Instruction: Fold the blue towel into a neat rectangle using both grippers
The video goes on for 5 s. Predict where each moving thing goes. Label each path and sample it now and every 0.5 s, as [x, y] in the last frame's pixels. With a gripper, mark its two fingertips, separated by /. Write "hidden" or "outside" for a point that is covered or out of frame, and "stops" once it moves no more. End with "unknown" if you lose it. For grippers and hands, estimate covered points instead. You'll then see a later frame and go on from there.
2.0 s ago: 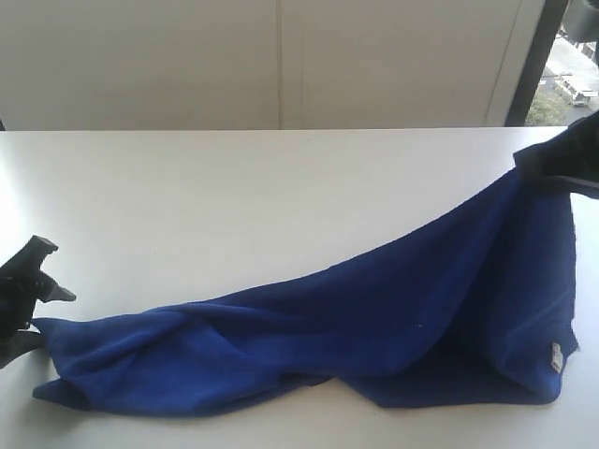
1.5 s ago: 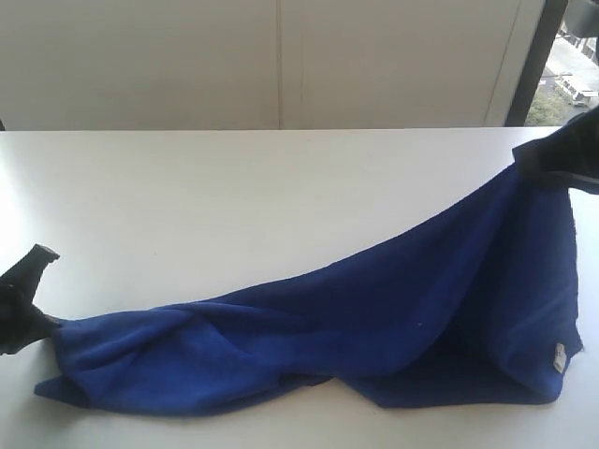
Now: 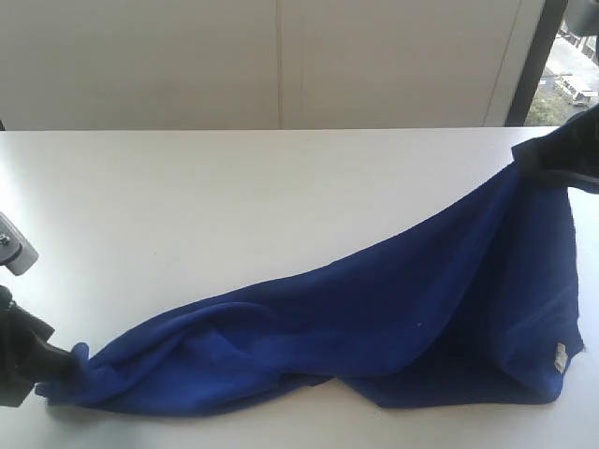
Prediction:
blue towel: [378, 328] [377, 328] [376, 328] [376, 328] [376, 328] [376, 328] [376, 328] [376, 328] [376, 328] [355, 311] [321, 310]
robot's left gripper: [32, 311]/[68, 334] outside/[28, 324] [13, 297]/[52, 318] [39, 363]/[81, 382] [29, 370]/[73, 391] [54, 351]/[97, 369] [55, 365]/[97, 385] [66, 370]/[106, 390] [80, 376]/[93, 382] [78, 258]/[82, 260] outside
robot's right gripper: [535, 170]/[536, 170] [535, 170]/[536, 170] [531, 170]/[532, 170] [531, 170]/[532, 170] [531, 168]/[532, 168] [531, 168]/[531, 167] [531, 168]/[531, 167] [531, 168]/[531, 167] [531, 168]/[531, 167] [544, 162]/[545, 162] outside

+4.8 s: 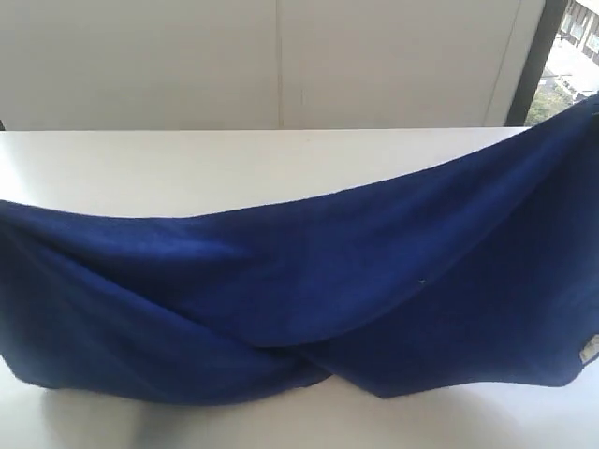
blue towel: [323, 285] [318, 348] [313, 397] [309, 393] [301, 378] [293, 363] [289, 351] [290, 346] stops
robot's left gripper: outside outside outside outside outside/[3, 201] [38, 213]/[42, 214] [65, 201]/[69, 201] [49, 204]/[94, 208] [17, 154]/[90, 166] [52, 202]/[56, 202] [69, 223]/[72, 222]
robot's right gripper: outside outside outside outside [509, 206]/[510, 205] [478, 223]/[479, 222] [471, 222]/[472, 222] [464, 224]/[483, 218] [454, 216]/[508, 200] [478, 241]/[478, 241] [467, 239]/[468, 239]

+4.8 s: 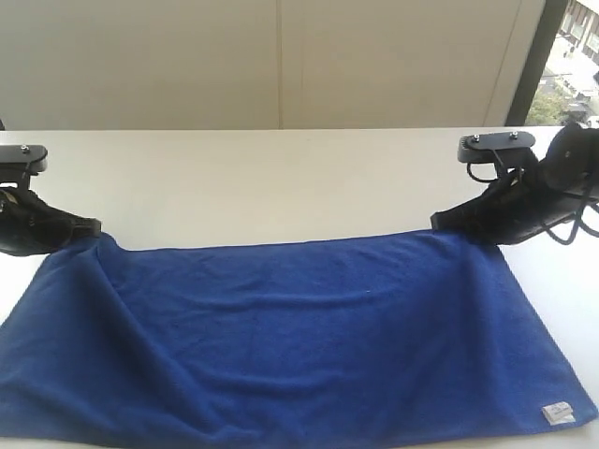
blue towel: [290, 342] [290, 341] [290, 331] [290, 325] stops
robot's left gripper: [64, 216]/[67, 216] [72, 222]/[76, 221] [69, 223]/[72, 222] [55, 226]/[58, 225] [39, 203]/[43, 202] [29, 265]/[32, 264] [34, 326]/[38, 325] [41, 352]/[44, 351] [37, 351]/[41, 350] [5, 255]/[9, 254] outside
robot's right gripper: [469, 237]/[470, 237] [473, 234]/[474, 234] [490, 240]/[490, 240] [505, 239]/[506, 239] [518, 206]/[518, 206] [519, 257]/[519, 257] [527, 324]/[527, 324] [534, 362]/[535, 362] [545, 354]/[546, 354] [555, 265]/[555, 265] [535, 280]/[571, 287]

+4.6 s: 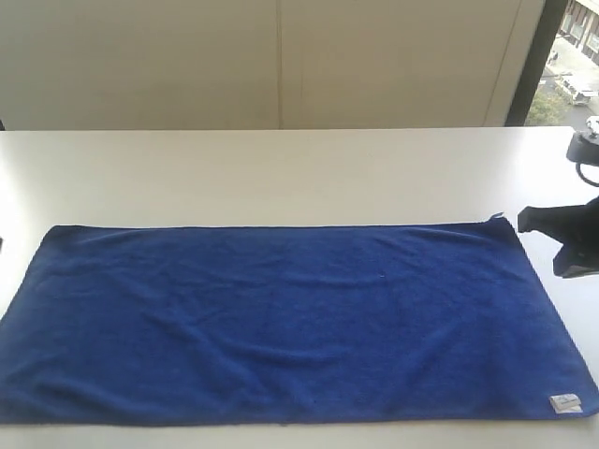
blue towel: [290, 325] [290, 325] [290, 325] [290, 325] [290, 325] [289, 325] [288, 326] [278, 326] [235, 324] [193, 322] [166, 323]
robot's right gripper: [555, 269]/[555, 269] [531, 289]/[577, 299] [516, 297]/[562, 308] [499, 292]/[542, 302] [513, 302]/[558, 312] [526, 311]/[533, 313] [529, 309]/[531, 310] [494, 271]/[496, 271] [395, 220]/[397, 220] [265, 202]/[266, 201] [133, 202]/[135, 202]

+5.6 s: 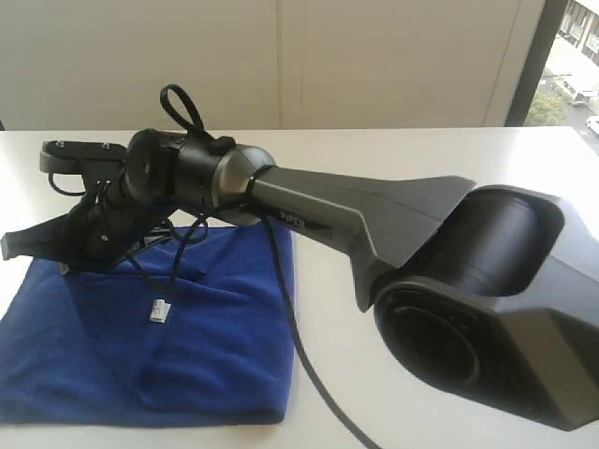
blue towel: [155, 326] [142, 327] [128, 328] [120, 329] [120, 329] [120, 329] [121, 329] [160, 313] [226, 289] [243, 288] [245, 288]
robot's right gripper: [60, 263]/[62, 263] outside/[1, 233] outside outside/[44, 285] [51, 263]/[125, 242] [204, 233]/[213, 228] [199, 247]/[199, 247] [248, 245]/[248, 245] [326, 245]/[326, 245] [345, 223]/[345, 223] [327, 236]/[327, 236]

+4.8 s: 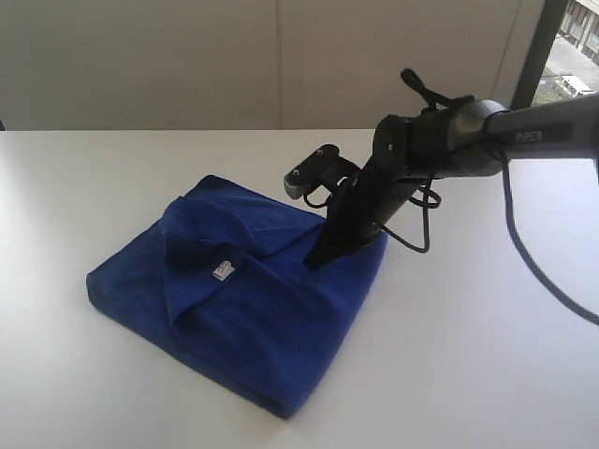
blue towel: [243, 288] [246, 287] [266, 294] [278, 308] [273, 324] [273, 324] [273, 324] [267, 332] [260, 336] [257, 337] [262, 335]
robot's right gripper: [331, 249]/[331, 249] [351, 249]/[351, 249] [381, 267]/[382, 267] [394, 320]/[394, 320] [330, 361]/[330, 361] [360, 301]/[360, 301] [385, 331]/[385, 331] [373, 355]/[373, 355] [351, 368]/[352, 368] [351, 378]/[351, 378] [364, 362]/[364, 362]

